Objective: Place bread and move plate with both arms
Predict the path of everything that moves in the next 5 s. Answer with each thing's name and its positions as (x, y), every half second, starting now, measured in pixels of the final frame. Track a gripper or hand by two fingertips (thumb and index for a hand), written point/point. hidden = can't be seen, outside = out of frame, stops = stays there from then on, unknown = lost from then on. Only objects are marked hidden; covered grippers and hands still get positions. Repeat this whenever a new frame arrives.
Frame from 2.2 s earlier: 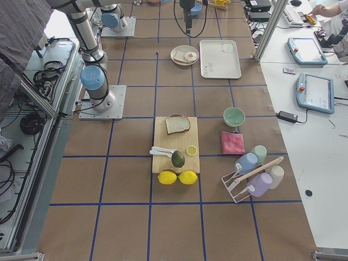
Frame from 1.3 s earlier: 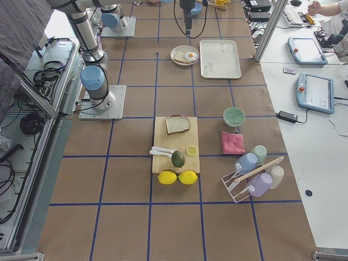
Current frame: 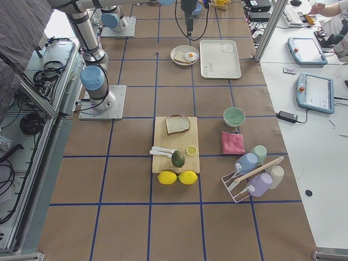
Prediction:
loose bread slice: (178, 125) (178, 125) (178, 125) (178, 125) (178, 125) (178, 125) (177, 124) (176, 123) (175, 120) (178, 110) (184, 86)
person's hand: (312, 13)/(308, 14) (312, 13)/(309, 15) (312, 13)/(309, 15) (312, 14)/(309, 16) (312, 15)/(308, 16) (312, 16)/(308, 16) (312, 16)/(307, 16) (314, 17)/(310, 16) (317, 18)/(314, 15) (317, 15)/(312, 13) (313, 17)/(308, 17)
robot's right gripper: (188, 25)/(189, 36) (192, 40)/(194, 52) (195, 76)/(198, 91) (190, 110)/(195, 125) (185, 118)/(189, 132) (181, 119)/(185, 133) (179, 125)/(181, 133) (177, 129)/(178, 132) (177, 123)/(178, 126) (182, 111)/(183, 113) (191, 81)/(192, 83)

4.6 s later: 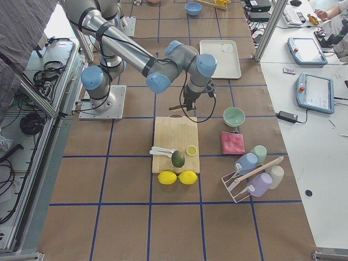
loose bread slice: (178, 107) (185, 77) (185, 57) hidden hidden hidden (186, 51) stops
person's hand: (316, 15)/(312, 13) (312, 18)/(307, 18) (313, 17)/(309, 18) (312, 13)/(308, 12) (311, 8)/(307, 7) stops
robot's left gripper: outside outside outside outside outside outside outside outside outside/(184, 2) (181, 14)/(186, 20) (179, 32)/(185, 37)
robot's right gripper: (186, 103)/(186, 105) (192, 74)/(192, 76) (191, 47)/(191, 49) (187, 46)/(187, 48) (186, 46)/(186, 47) (185, 48)/(185, 49) (186, 46)/(186, 51) (197, 36)/(198, 48) (203, 28)/(206, 41) (189, 30)/(192, 41) (189, 30)/(192, 42)

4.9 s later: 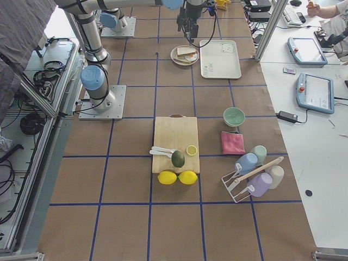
loose bread slice: (186, 51) (186, 51) (186, 51) (187, 49) (190, 47) (195, 44) (200, 41) (214, 43) (218, 47) (219, 51) (219, 51)
round plate with bread and fried egg: (184, 55) (184, 55) (184, 55) (186, 53) (189, 52) (194, 48) (199, 45) (214, 47) (219, 51) (220, 55) (220, 55)
robot's left gripper: (179, 31)/(185, 36) (179, 38)/(184, 43) (179, 42)/(182, 46) (181, 45)/(183, 47) (183, 45)/(184, 46) (185, 42)/(185, 42) (191, 37)/(191, 37) (205, 38)/(206, 38) (211, 44)/(212, 44) (210, 44)/(212, 45) (204, 28)/(210, 31)

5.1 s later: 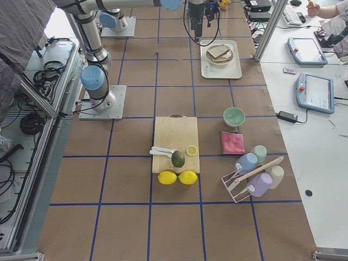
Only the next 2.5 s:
robot's left gripper: (202, 24)/(209, 27) (184, 5)/(191, 8) outside/(178, 0) outside outside outside

